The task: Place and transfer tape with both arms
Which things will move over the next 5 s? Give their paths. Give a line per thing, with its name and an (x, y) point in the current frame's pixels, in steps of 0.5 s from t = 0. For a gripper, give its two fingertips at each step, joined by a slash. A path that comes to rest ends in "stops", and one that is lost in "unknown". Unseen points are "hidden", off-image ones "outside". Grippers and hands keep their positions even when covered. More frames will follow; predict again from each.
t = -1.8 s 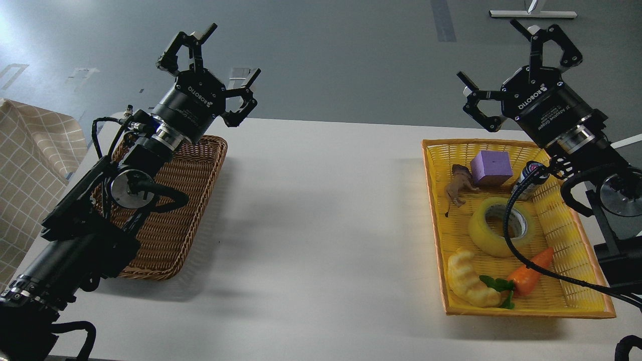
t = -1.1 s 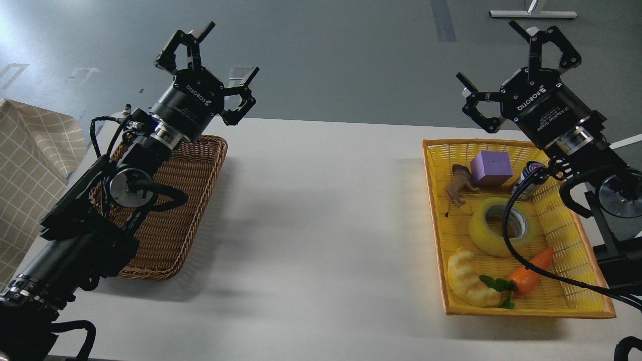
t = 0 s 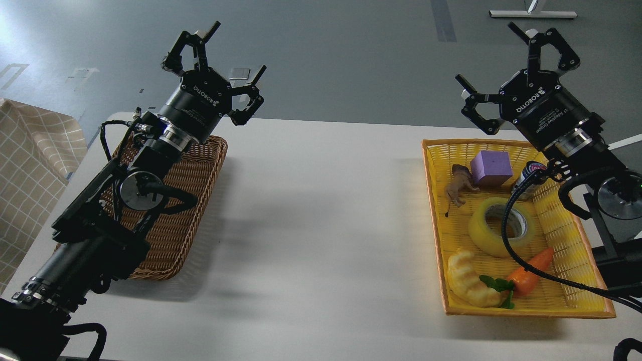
robot's right gripper: (509, 26)/(461, 73) (509, 27)/(461, 73) (511, 29)/(464, 77) (529, 48)/(508, 100) (526, 101)/(542, 136) (537, 135)/(575, 148) (519, 184)/(561, 184) (534, 207)/(575, 207) (521, 216)/(552, 217) (514, 219)/(535, 221) (517, 218)/(523, 219)

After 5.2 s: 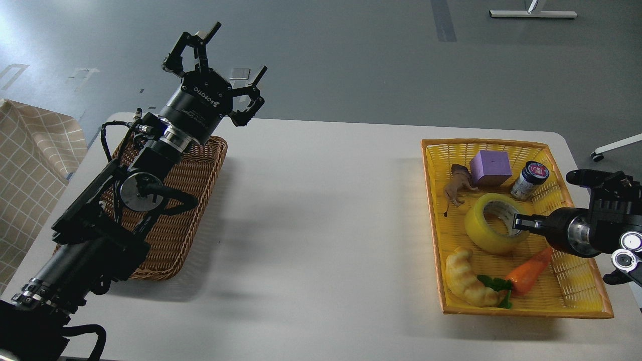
yellow tape roll: (497, 224) (490, 183) (441, 131) (374, 177) (359, 193) (343, 203) (333, 209) (323, 215) stops
robot's right gripper: (520, 220)/(520, 220) (518, 183)/(518, 183) (456, 122)/(456, 122) (394, 167)/(394, 167) (375, 181)/(375, 181) (365, 189)/(365, 189) (352, 196)/(352, 196) (342, 206)/(342, 206) (332, 208)/(351, 204) (322, 202)/(358, 195) (359, 128)/(397, 135)

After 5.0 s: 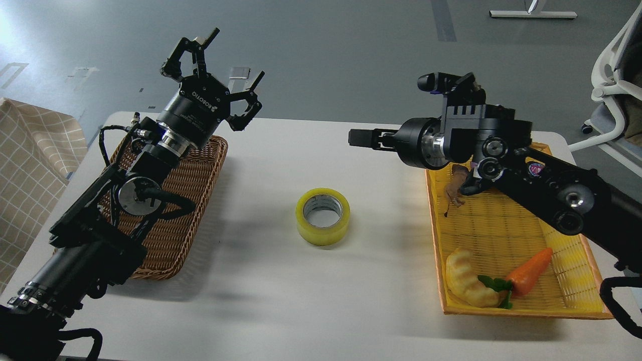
robot's left gripper: (214, 32)/(256, 71) (213, 33)/(254, 72) (213, 32)/(253, 72) (217, 31)/(245, 74) (275, 78)/(266, 101) (317, 165)/(288, 146) (320, 199)/(295, 170) (325, 202)/(300, 179) (325, 204)/(302, 187) (318, 202)/(304, 193) (303, 199)/(303, 199)
robot's right gripper: (355, 132)/(393, 138) (450, 4)/(457, 46) outside/(531, 18) (573, 35)/(517, 80) (597, 41)/(541, 86) (609, 91)/(554, 127) (603, 106)/(550, 141) (593, 118)/(542, 151) (590, 123)/(539, 156) (587, 127)/(538, 160) (586, 128)/(536, 160)

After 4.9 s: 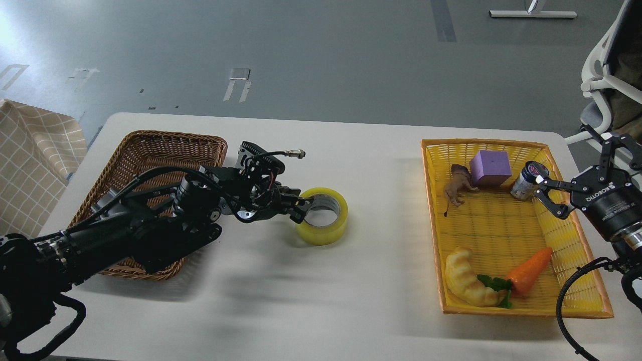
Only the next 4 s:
yellow tape roll: (321, 216) (311, 179) (238, 137) (162, 177) (147, 203) (152, 210) stops
robot's left gripper: (304, 199)/(304, 198) (307, 151)/(307, 151) (207, 121)/(207, 121) (122, 164)/(122, 164) (131, 194)/(131, 194) (149, 189)/(114, 189) (167, 52)/(146, 77) outside/(260, 19) outside/(295, 46)
robot's right gripper: (587, 128)/(537, 161) (585, 128)/(536, 160) (586, 128)/(536, 160) (580, 128)/(531, 160) (578, 127)/(529, 159) (578, 128)/(529, 159) (578, 125)/(528, 157) (589, 46)/(533, 87) (587, 21)/(532, 65)

